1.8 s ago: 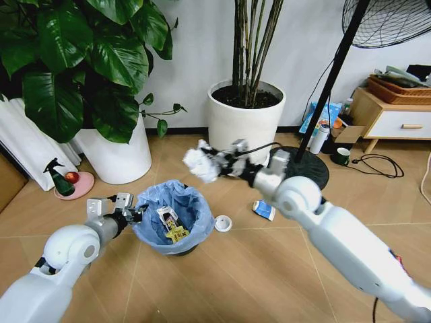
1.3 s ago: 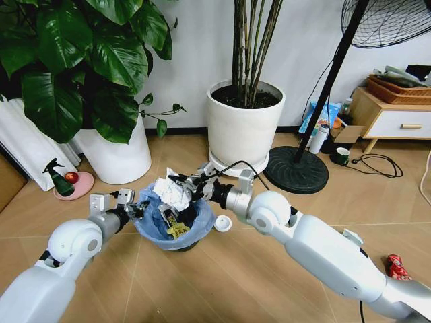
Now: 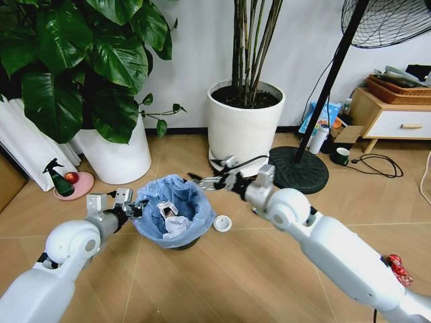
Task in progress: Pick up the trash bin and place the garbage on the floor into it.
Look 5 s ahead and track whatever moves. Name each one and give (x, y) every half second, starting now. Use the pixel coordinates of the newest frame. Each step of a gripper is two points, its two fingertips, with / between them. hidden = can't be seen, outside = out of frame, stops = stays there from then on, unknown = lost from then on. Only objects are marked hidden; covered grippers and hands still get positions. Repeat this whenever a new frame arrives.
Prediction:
blue paper cup: (265, 209) (265, 209) (265, 209) (265, 209) (265, 209) (264, 209) (263, 209) (263, 208) (259, 201) (226, 187) (193, 173)
robot's left gripper: (147, 202)/(147, 202) (143, 205)/(143, 205) (140, 206)/(140, 206) (141, 207)/(141, 207) (144, 208)/(144, 208) (145, 208)/(145, 208) (147, 208)/(147, 208) (145, 208)/(145, 208) (140, 207)/(141, 207) stops
robot's right gripper: (212, 160)/(193, 173) (258, 166)/(238, 173) (283, 185)/(265, 189) (275, 199)/(258, 200) (282, 205)/(265, 204) (276, 206)/(264, 207) (272, 208)/(269, 208) (272, 208)/(272, 208) (273, 200)/(273, 200) (265, 178)/(265, 178) (222, 151)/(222, 151)

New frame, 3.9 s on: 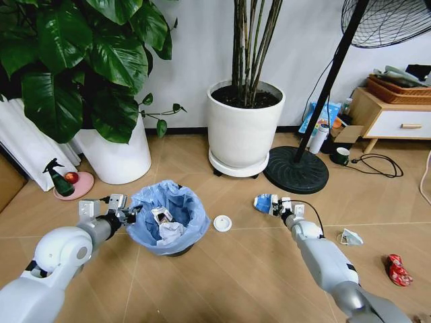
blue paper cup: (266, 204) (233, 190) (200, 176) (167, 161) (167, 189) (168, 216) (168, 222) stops
robot's right gripper: (273, 203)/(273, 203) (269, 185)/(269, 185) (231, 155)/(231, 155) (181, 161)/(180, 162) (168, 187)/(167, 187) (174, 182)/(165, 192) (221, 150)/(203, 161) (249, 179)/(233, 188) (235, 203)/(220, 211) (241, 211)/(226, 220) (243, 212)/(228, 220)

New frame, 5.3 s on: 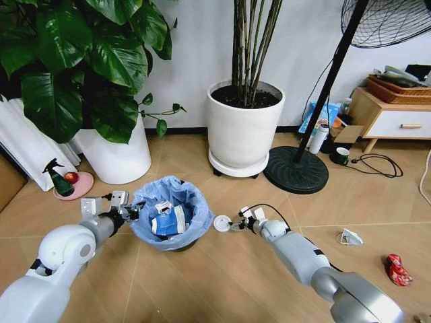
trash bin with blue liner: (171, 213) (171, 213) (171, 213) (172, 212) (172, 212) (172, 212) (173, 212) (174, 213) (179, 209) (183, 205) (182, 204)
blue paper cup: (169, 221) (169, 221) (168, 220) (169, 220) (169, 220) (169, 219) (170, 220) (171, 220) (176, 216) (181, 211) (178, 212)
white cup lid: (223, 223) (223, 224) (224, 224) (229, 222) (230, 222) (232, 216) (236, 192) (233, 162) (204, 170) (176, 178) (174, 188)
robot's left gripper: (144, 204)/(144, 204) (143, 203)/(144, 203) (144, 202)/(144, 202) (144, 203)/(144, 203) (145, 203)/(145, 203) (144, 202)/(144, 202) (146, 202)/(146, 202) (146, 203)/(146, 203) (153, 198)/(153, 198) (158, 192)/(158, 192) (158, 192)/(158, 192)
robot's right gripper: (243, 214)/(229, 222) (241, 215)/(228, 222) (240, 215)/(229, 221) (236, 218)/(233, 220) (235, 218)/(235, 218) (236, 213)/(236, 213) (241, 186)/(241, 186) (242, 149)/(242, 149) (202, 144)/(201, 144) (183, 170)/(183, 170) (185, 169)/(178, 175)

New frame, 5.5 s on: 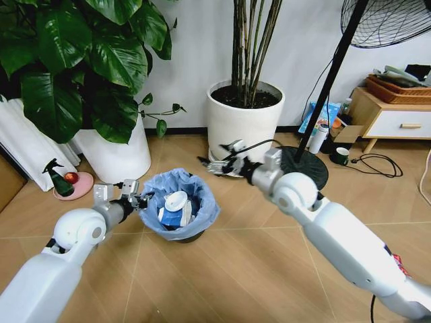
trash bin with blue liner: (179, 205) (179, 208) (179, 210) (178, 212) (178, 212) (178, 212) (178, 213) (178, 213) (178, 213) (182, 212) (185, 212)
blue paper cup: (175, 214) (175, 216) (175, 219) (174, 221) (174, 221) (175, 221) (175, 221) (175, 221) (175, 221) (178, 221) (181, 221)
crumpled brown paper: hidden hidden hidden hidden hidden hidden hidden hidden (340, 312) (330, 311) (319, 309)
crushed red can: (399, 271) (399, 271) (399, 271) (397, 270) (390, 270) (380, 268) (359, 264) (337, 260) (316, 256) (307, 253) (299, 251)
robot's right gripper: (221, 145)/(202, 156) (271, 153)/(249, 161) (287, 183)/(264, 190) (298, 193)/(274, 199) (297, 195)/(273, 201) (297, 196)/(274, 202) (298, 198)/(274, 203) (298, 198)/(274, 203) (297, 199)/(274, 204) (299, 201)/(275, 205) (319, 210)/(293, 214)

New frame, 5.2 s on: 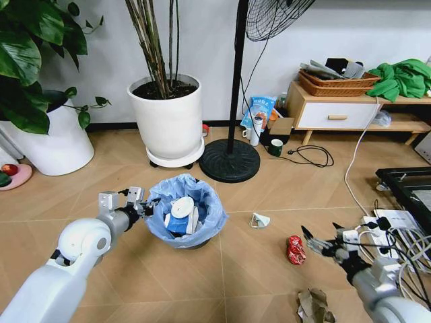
trash bin with blue liner: (187, 211) (188, 213) (190, 214) (189, 214) (188, 213) (187, 212) (189, 212) (196, 211) (210, 205) (216, 200) (216, 199)
blue paper cup: (182, 221) (184, 222) (185, 223) (184, 223) (183, 222) (182, 221) (184, 221) (191, 220) (203, 213) (210, 208) (209, 206)
white cup lid: (182, 207) (185, 209) (186, 209) (186, 209) (184, 208) (184, 207) (185, 207) (192, 207) (204, 201) (210, 196) (209, 194)
crumpled brown paper: (315, 308) (315, 308) (315, 308) (315, 308) (314, 307) (314, 302) (317, 274) (305, 208) (262, 167) (228, 171) (215, 183)
robot's left gripper: (159, 201)/(159, 201) (163, 201)/(163, 201) (164, 202)/(164, 202) (163, 202)/(163, 202) (162, 201)/(162, 201) (162, 200)/(162, 200) (163, 200)/(163, 200) (171, 199)/(171, 200) (186, 191)/(186, 191) (193, 184)/(193, 184) (191, 184)/(191, 184)
robot's right gripper: (329, 221)/(302, 225) (349, 254)/(323, 259) (360, 290)/(334, 297) (341, 306)/(319, 314) (329, 303)/(313, 307) (318, 302)/(315, 303) (323, 274)/(323, 274) (309, 194)/(309, 194) (269, 156)/(269, 157) (223, 173)/(223, 173) (221, 175)/(214, 181)

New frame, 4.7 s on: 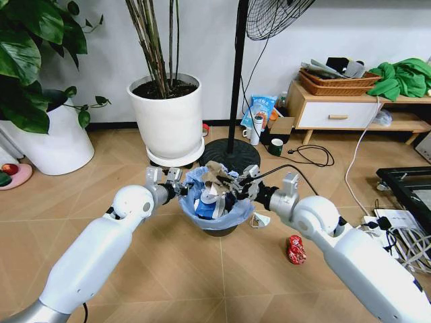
trash bin with blue liner: (217, 200) (216, 198) (212, 197) (206, 199) (205, 202) (204, 204) (204, 205) (205, 205) stops
blue paper cup: (210, 207) (209, 206) (205, 206) (198, 208) (197, 212) (196, 215) (196, 216) (197, 215) stops
white cup lid: (210, 195) (207, 194) (201, 194) (195, 195) (193, 199) (192, 201) (192, 202) (193, 202) stops
crumpled brown paper: (218, 178) (217, 190) (218, 200) (212, 203) (211, 207) (209, 210) (209, 211) (210, 210) stops
robot's left gripper: (192, 185)/(192, 185) (192, 184)/(192, 184) (188, 184)/(188, 184) (181, 185)/(181, 185) (180, 189)/(180, 189) (178, 191)/(178, 191) (179, 192)/(179, 192) (181, 192)/(181, 192) stops
robot's right gripper: (220, 177)/(218, 178) (224, 173)/(213, 181) (256, 153)/(237, 162) (315, 168)/(294, 173) (340, 210)/(317, 214) (315, 242)/(293, 241) (307, 243)/(286, 240) (304, 246)/(285, 243) (298, 247)/(290, 246) (298, 247)/(292, 246) (299, 242)/(294, 241)

